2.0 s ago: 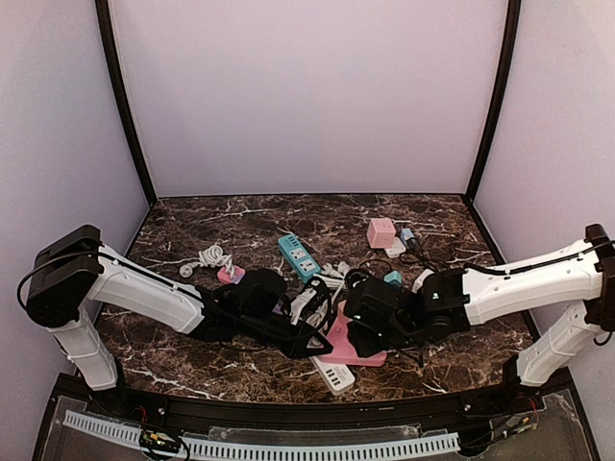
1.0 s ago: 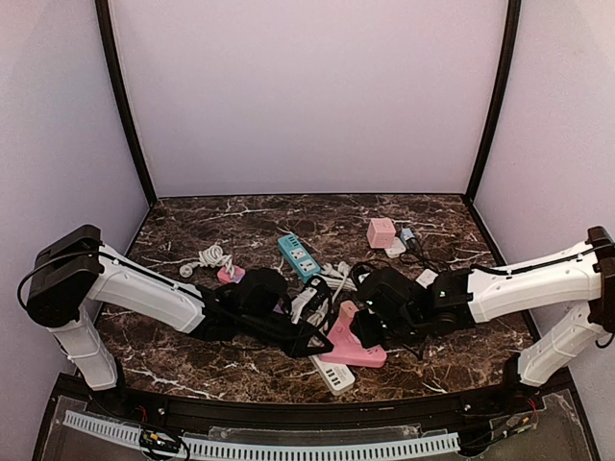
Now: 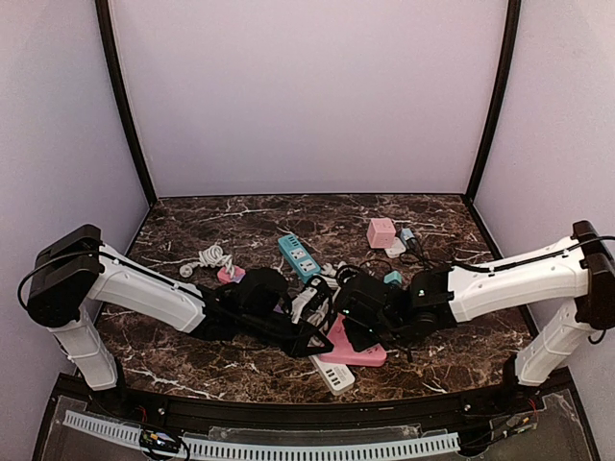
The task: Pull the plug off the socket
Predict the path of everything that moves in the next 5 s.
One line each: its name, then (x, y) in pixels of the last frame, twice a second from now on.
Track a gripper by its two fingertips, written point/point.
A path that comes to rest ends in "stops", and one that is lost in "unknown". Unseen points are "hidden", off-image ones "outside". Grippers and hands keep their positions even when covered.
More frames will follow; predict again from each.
small white plug: hidden hidden (362, 333) (364, 333) hidden hidden hidden hidden (374, 304) (385, 269) (385, 252)
robot's right gripper: (349, 329)/(359, 324) (349, 328)/(359, 323) (356, 328)/(366, 325) (356, 328)/(366, 325) (352, 329)/(362, 324) (351, 329)/(361, 323) (353, 328)/(363, 323) (358, 318)/(369, 314) (367, 298)/(378, 295) (382, 253)/(392, 251) (379, 248)/(388, 248)

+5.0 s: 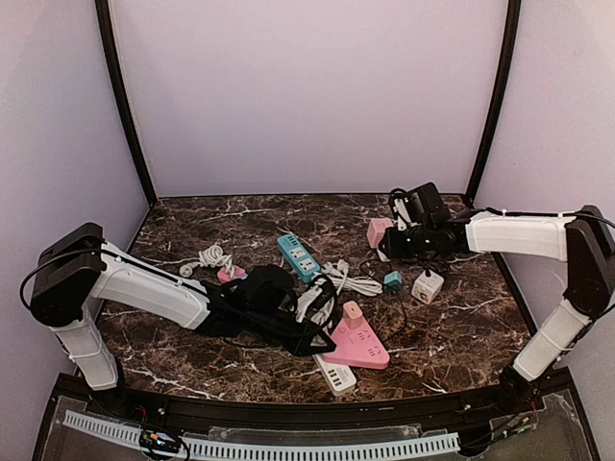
small white plug: (385, 252) (386, 262) (377, 268) (378, 267) (379, 267) (379, 267) hidden hidden hidden hidden (380, 266)
robot's right gripper: (380, 247)/(388, 247) (381, 258)/(388, 258) (378, 259)/(393, 260) (384, 244)/(400, 244) (368, 281)/(384, 278) (347, 318)/(368, 312) (344, 319)/(357, 315) stops

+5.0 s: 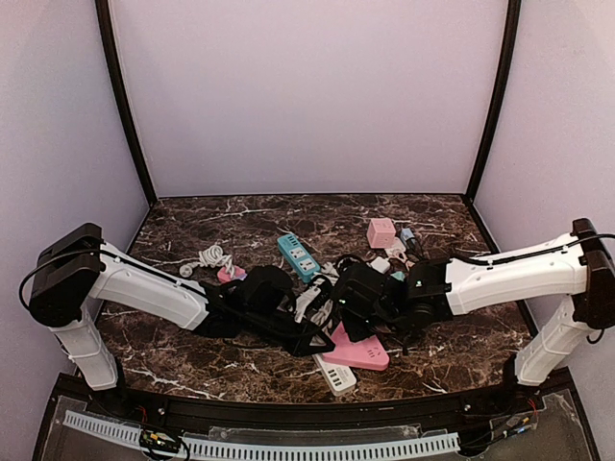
small pink plug: hidden hidden (357, 314) hidden hidden hidden (366, 296) (384, 266) (391, 255) (386, 275) (386, 275)
robot's left gripper: (328, 350)/(328, 350) (328, 350)/(328, 350) (329, 350)/(329, 350) (329, 350)/(329, 350) (329, 350)/(329, 350) (329, 350)/(329, 350) (329, 349)/(329, 349) (319, 340)/(324, 343) (302, 326)/(317, 332) (288, 325)/(308, 329) (297, 327)/(312, 329)
robot's right gripper: (348, 319)/(358, 315) (350, 318)/(360, 314) (353, 317)/(363, 315) (352, 320)/(362, 316) (351, 321)/(361, 316) (353, 318)/(364, 314) (357, 308)/(367, 306) (391, 260)/(400, 260) (389, 255)/(397, 255) (383, 253)/(406, 255) (383, 267)/(402, 266)

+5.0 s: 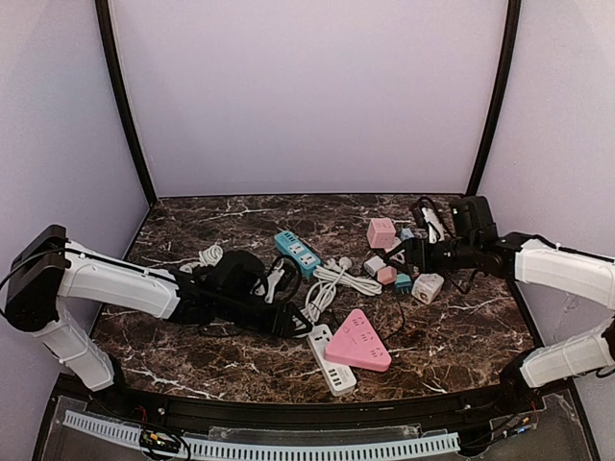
robot's left gripper: (296, 327)/(311, 328) (303, 330)/(315, 331) (314, 335)/(322, 336) (320, 342)/(325, 343) (318, 345)/(321, 346) stops
robot's right gripper: (384, 260)/(404, 259) (368, 317)/(382, 319) (360, 328)/(374, 330) (358, 332)/(370, 335) (360, 330)/(368, 333) (359, 335)/(368, 338) (356, 332)/(363, 335) stops

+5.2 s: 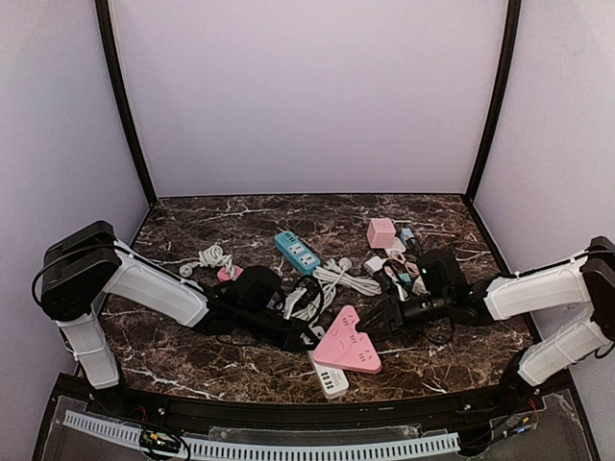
pink triangular power socket: (347, 344) (348, 338) (351, 330) (354, 321) (361, 283) (368, 245) (361, 228) (352, 233) (354, 240) stops
robot's left gripper: (318, 347)/(319, 347) (318, 347)/(319, 347) (305, 358)/(305, 358) (288, 341)/(301, 348) (248, 258)/(274, 268) (192, 234)/(220, 238) (168, 231)/(196, 230) (163, 230)/(191, 229) (162, 231)/(191, 230) (159, 228)/(188, 224) (143, 224)/(171, 218)
robot's right gripper: (358, 329)/(363, 332) (362, 325)/(367, 328) (361, 318)/(366, 321) (368, 304)/(372, 306) (396, 238)/(403, 239) (380, 220)/(388, 221) (369, 215)/(376, 216) (358, 227)/(365, 229) (352, 225)/(370, 229) (363, 211)/(388, 214) (407, 211)/(435, 214)

